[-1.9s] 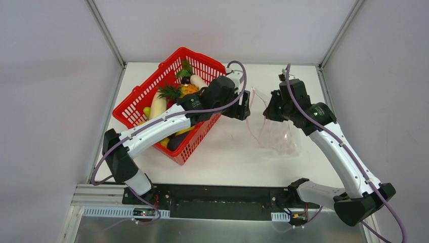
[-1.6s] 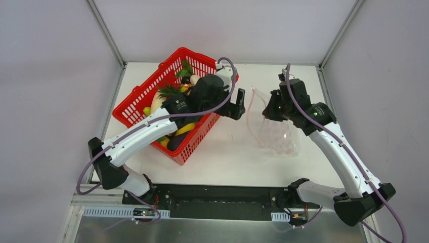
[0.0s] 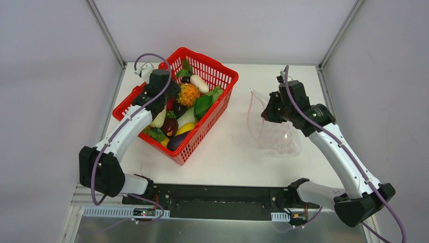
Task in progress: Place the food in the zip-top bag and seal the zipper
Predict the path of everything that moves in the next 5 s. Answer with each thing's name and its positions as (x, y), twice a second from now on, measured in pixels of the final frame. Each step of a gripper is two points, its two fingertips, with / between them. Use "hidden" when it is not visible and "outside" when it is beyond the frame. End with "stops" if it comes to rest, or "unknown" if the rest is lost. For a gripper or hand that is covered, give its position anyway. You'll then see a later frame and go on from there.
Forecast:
clear zip-top bag: (273, 129) (273, 129) (273, 129) (270, 125) (267, 124) (264, 125) (269, 127) (258, 123) (255, 127) (253, 121) (253, 118)
toy pineapple: (182, 93) (185, 93) (178, 85) (194, 85) (227, 90) (237, 94) (235, 102) (236, 100) (236, 99) (237, 101) (240, 103)
robot's left gripper: (166, 93)/(175, 86) (174, 87)/(174, 87) (166, 81)/(166, 81) (180, 80)/(180, 80) (212, 83)/(212, 83) (222, 88)/(222, 88) (221, 95)/(221, 95) (223, 91)/(223, 91) (222, 92)/(223, 91) (228, 95)/(228, 95) (230, 93)/(230, 93)
robot's right gripper: (263, 115)/(263, 115) (263, 115)/(263, 115) (263, 115)/(263, 115) (262, 110)/(262, 110) (261, 109)/(261, 109) (259, 107)/(259, 107) (259, 104)/(259, 104) (256, 105)/(256, 105) (255, 105)/(255, 105) (252, 105)/(252, 105) (251, 101)/(251, 101)

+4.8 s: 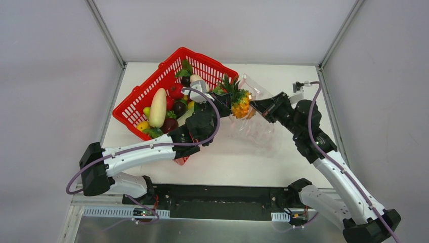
clear zip-top bag: (253, 115) (251, 122) (252, 120) (256, 112) (276, 118) (269, 120) (266, 120) (266, 120) (265, 120) (263, 121) (262, 121)
toy pineapple: (237, 100) (245, 108) (253, 131) (252, 126) (283, 136) (274, 135) (270, 135) (270, 135) (270, 135) (268, 136) (267, 136)
green bok choy: (202, 105) (202, 105) hidden hidden (202, 105) (202, 105) (201, 105) (195, 101) (188, 96) (216, 89) (231, 92)
robot's left gripper: (229, 93)/(229, 93) (233, 99)/(233, 99) (232, 91)/(250, 94) (215, 92)/(234, 95) (188, 92)/(208, 93) (195, 101)/(210, 106) (201, 106)/(201, 106) (188, 97)/(188, 97) (183, 89)/(183, 89) (208, 81)/(208, 81) (226, 83)/(226, 83)
robot's right gripper: (251, 102)/(251, 102) (253, 101)/(253, 101) (256, 100)/(256, 100) (272, 98)/(272, 98) (278, 99)/(278, 99) (270, 101)/(270, 101) (270, 102)/(270, 102) (270, 103)/(270, 103) (268, 104)/(268, 104) (265, 105)/(265, 105) (265, 105)/(265, 105)

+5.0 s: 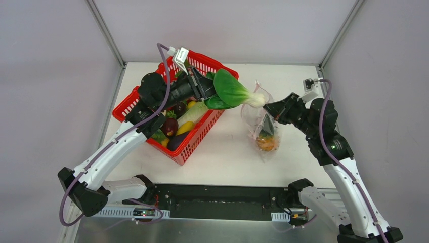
clear zip-top bag: (262, 121) (260, 122) (258, 123) (255, 123) (257, 126) (256, 128) (258, 133) (255, 132) (254, 131) (256, 128) (259, 124)
toy pineapple: (267, 136) (263, 137) (260, 137) (256, 138) (263, 140) (262, 142) (262, 150) (262, 144) (265, 144) (269, 140) (272, 137)
green bok choy: (233, 92) (235, 98) (238, 104) (241, 109) (245, 117) (254, 119) (258, 124) (253, 127) (250, 132) (250, 128) (251, 124)
robot's left gripper: (225, 84)/(225, 84) (226, 86)/(226, 86) (228, 94)/(228, 94) (242, 98)/(242, 98) (244, 106)/(244, 106) (258, 109)/(258, 109) (261, 116)/(261, 116) (258, 117)/(258, 117) (249, 122)/(256, 124) (236, 107)/(248, 113) (224, 117)/(232, 120)

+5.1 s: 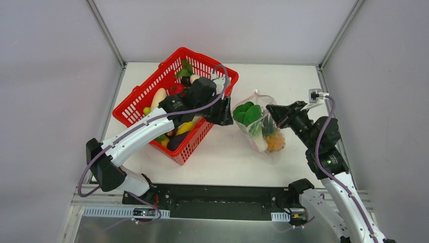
clear zip-top bag: (260, 124) (260, 123) (260, 123) (259, 123) (258, 124) (253, 110) (261, 124) (258, 131) (254, 124) (265, 122) (262, 124)
toy pineapple: (273, 136) (272, 135) (272, 135) (273, 134) (273, 134) (243, 122) (261, 140) (263, 146) (263, 139) (274, 138) (271, 139)
green bok choy: (252, 124) (252, 122) (253, 121) (251, 123) (250, 124) (249, 112) (256, 123) (252, 127) (252, 123) (263, 121) (261, 122)
robot's left gripper: (226, 120)/(233, 121) (228, 116)/(233, 116) (228, 109)/(234, 108) (232, 108)/(233, 108) (232, 111)/(232, 111) (248, 94)/(248, 94) (248, 106)/(248, 106) (241, 112)/(241, 112) (239, 108)/(239, 108) (248, 107)/(248, 107) (241, 102)/(241, 102)

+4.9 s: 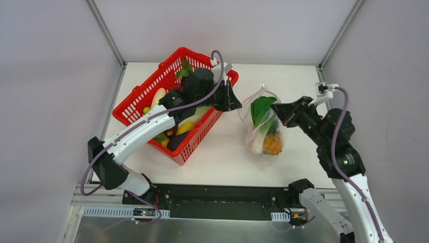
toy pineapple: (272, 140) (266, 138) stops
red tomato: hidden hidden (177, 91) (177, 91) (177, 91) (177, 91) (177, 91) (177, 91) hidden hidden (203, 75)
robot's left gripper: (241, 104)/(241, 104) (240, 107)/(240, 107) (226, 103)/(239, 106) (180, 94)/(202, 96) (145, 108)/(166, 104) (155, 98)/(174, 94) (167, 90)/(185, 87) (168, 88)/(184, 85) (172, 94)/(181, 91) (166, 85)/(178, 81) (193, 81)/(206, 81)

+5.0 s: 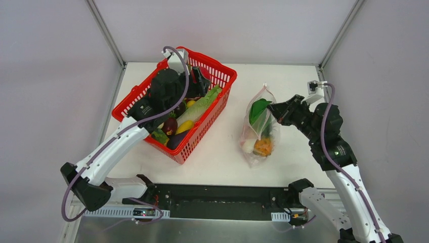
clear zip-top bag: (259, 126) (259, 128) (259, 128) (263, 129) (262, 130) (265, 131) (260, 129) (261, 129) (260, 129) (256, 118) (259, 117)
toy pineapple: (264, 141) (264, 141) (265, 140) (270, 141) (270, 141) (273, 139) (269, 140) (270, 143) (271, 140) (255, 132) (263, 136)
red tomato: (203, 75) (255, 97) (262, 99) (260, 110) (262, 115) (258, 122) (254, 124) (252, 122) (251, 124) (249, 123) (259, 129)
robot's left gripper: (195, 81)/(208, 81) (247, 100)/(257, 106) (255, 103)/(264, 109) (253, 113)/(262, 118) (256, 117)/(264, 125) (250, 118)/(260, 130) (242, 113)/(253, 125) (230, 105)/(242, 114) (238, 116)/(240, 117) (246, 104)/(246, 104) (251, 108)/(251, 108)

